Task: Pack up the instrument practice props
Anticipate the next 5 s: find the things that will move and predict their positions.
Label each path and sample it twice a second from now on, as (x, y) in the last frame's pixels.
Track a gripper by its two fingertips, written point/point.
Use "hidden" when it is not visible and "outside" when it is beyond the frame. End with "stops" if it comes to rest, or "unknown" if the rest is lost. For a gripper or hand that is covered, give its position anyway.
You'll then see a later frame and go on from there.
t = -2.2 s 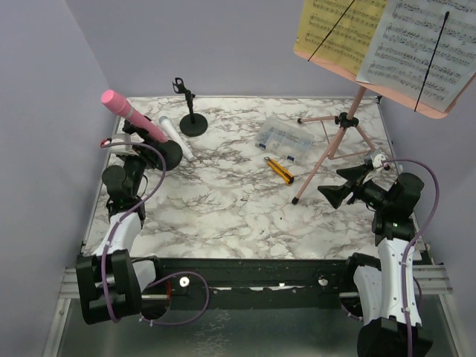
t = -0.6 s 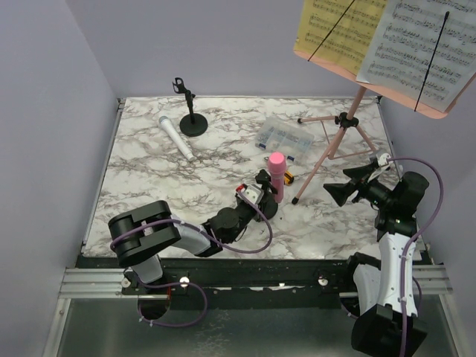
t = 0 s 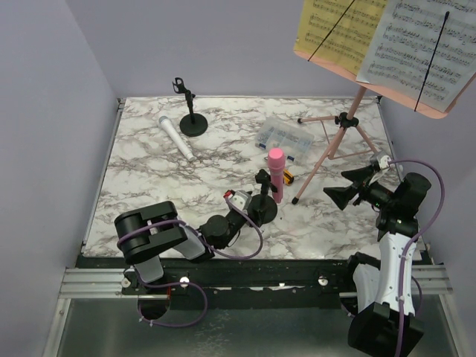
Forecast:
robot's left gripper: (254, 193)/(270, 202) (247, 189)/(265, 208) (237, 187)/(254, 208) (238, 186)/(254, 209) (237, 182)/(253, 205) (240, 182)/(255, 205) (250, 184)/(261, 208) (258, 182)/(269, 204) (266, 183)/(273, 201) (247, 169)/(259, 194) (262, 169)/(266, 194)
robot's right gripper: (325, 188)/(341, 173) (321, 197)/(329, 176) (301, 203)/(301, 180) (281, 191)/(277, 165) (272, 187)/(268, 172) (271, 184)/(268, 176) (273, 188)/(270, 179) stops

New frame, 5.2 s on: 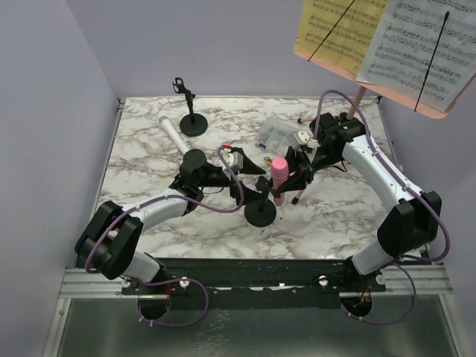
pink microphone: (280, 181) (280, 181) (285, 182) (293, 180) (300, 176) (307, 173) (310, 170) (310, 170) (311, 170) (307, 167) (284, 155)
robot's left gripper: (266, 174)/(267, 196) (266, 183)/(266, 188) (265, 183)/(265, 189) (263, 172)/(265, 196) (253, 157)/(261, 174) (277, 169)/(287, 182) (290, 173)/(306, 184) (301, 178)/(312, 185) (311, 185)/(315, 189) (309, 183)/(314, 187) (290, 168)/(295, 171)
robot's right gripper: (274, 191)/(270, 182) (274, 191)/(270, 183) (279, 193)/(274, 184) (291, 191)/(288, 181) (301, 185)/(300, 174) (303, 175)/(301, 169) (303, 171)/(301, 166) (303, 171)/(301, 166) (304, 172)/(301, 167) (306, 177)/(300, 164) (308, 178)/(301, 161)

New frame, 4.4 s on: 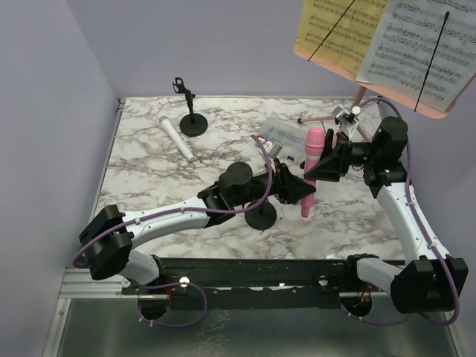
pink microphone: (312, 170) (295, 159) (251, 144) (207, 128) (181, 135) (166, 143) (164, 143) (168, 143) (171, 147) stops
robot's left gripper: (311, 185)/(315, 189) (296, 174)/(301, 177) (261, 151)/(267, 153) (218, 139)/(224, 138) (185, 144)/(191, 141) (174, 154)/(179, 150) (170, 154)/(175, 149) (171, 152)/(175, 147) (170, 156)/(177, 146) (168, 153)/(175, 142) (170, 148)/(178, 138)
robot's right gripper: (305, 175)/(300, 166) (307, 178)/(301, 161) (309, 181)/(304, 163) (305, 192)/(305, 172) (304, 190)/(309, 171) stops

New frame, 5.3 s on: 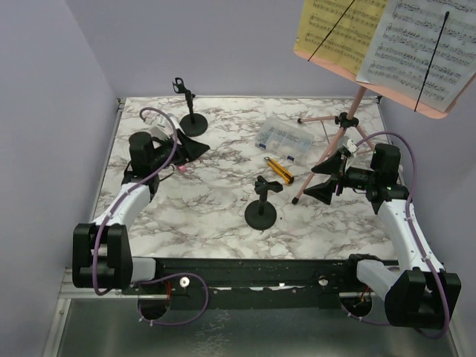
black microphone stand: (262, 206) (262, 206) (262, 206) (262, 206) (262, 206) (261, 206) (249, 198) (227, 185) (200, 173) (172, 160) (155, 154)
robot's left gripper: (199, 149)/(208, 146) (229, 167)/(238, 177) (247, 183)/(254, 200) (260, 192)/(271, 213) (266, 188)/(278, 208) (271, 191)/(274, 195) (264, 186)/(267, 190) (229, 167)/(234, 169) (189, 151)/(194, 151) (160, 139)/(165, 137) (142, 138)/(147, 136)

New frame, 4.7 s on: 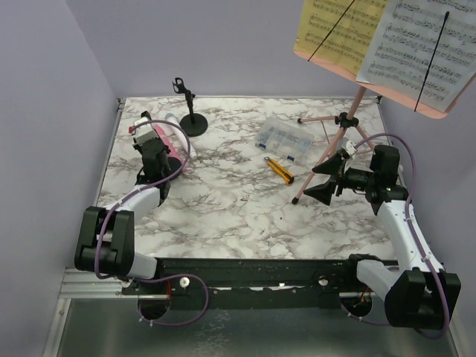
black microphone stand: (161, 155) (151, 153) (147, 145) (143, 138) stops
robot's left gripper: (149, 138)/(154, 136) (137, 138)/(142, 135) (132, 125)/(136, 122) (127, 122)/(141, 114) (116, 121)/(138, 107) (122, 133)/(144, 118) (159, 147)/(181, 143) (171, 154)/(192, 154) stops
robot's right gripper: (305, 190)/(312, 170) (305, 190)/(312, 169) (305, 190)/(312, 170) (305, 190)/(312, 169) (305, 190)/(313, 169) (305, 190)/(313, 169) (310, 189)/(319, 168) (319, 187)/(330, 167) (324, 195)/(336, 170) (335, 179)/(352, 150) (364, 114)/(394, 93)

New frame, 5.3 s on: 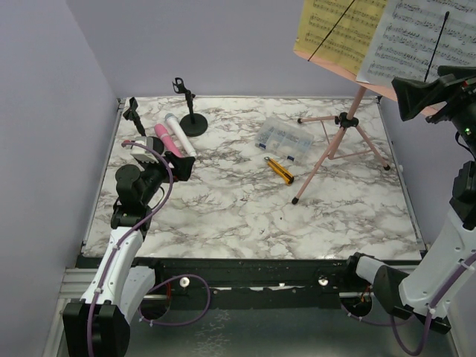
robot's left gripper: (173, 156)/(194, 157) (174, 158)/(195, 158) (175, 160)/(196, 160) (176, 162)/(197, 162) (176, 165)/(197, 164) (176, 166)/(197, 165) (177, 168)/(198, 166) (177, 168)/(197, 166) (176, 167)/(197, 165) (177, 167)/(198, 165) (179, 163)/(200, 163)
robot's right gripper: (397, 76)/(439, 66) (442, 60)/outside (455, 66)/outside (449, 59)/outside (435, 63)/(475, 72) (442, 65)/outside (422, 83)/(465, 84) (418, 77)/(458, 81) (401, 78)/(436, 79) (399, 82)/(437, 78) (427, 63)/(472, 64)

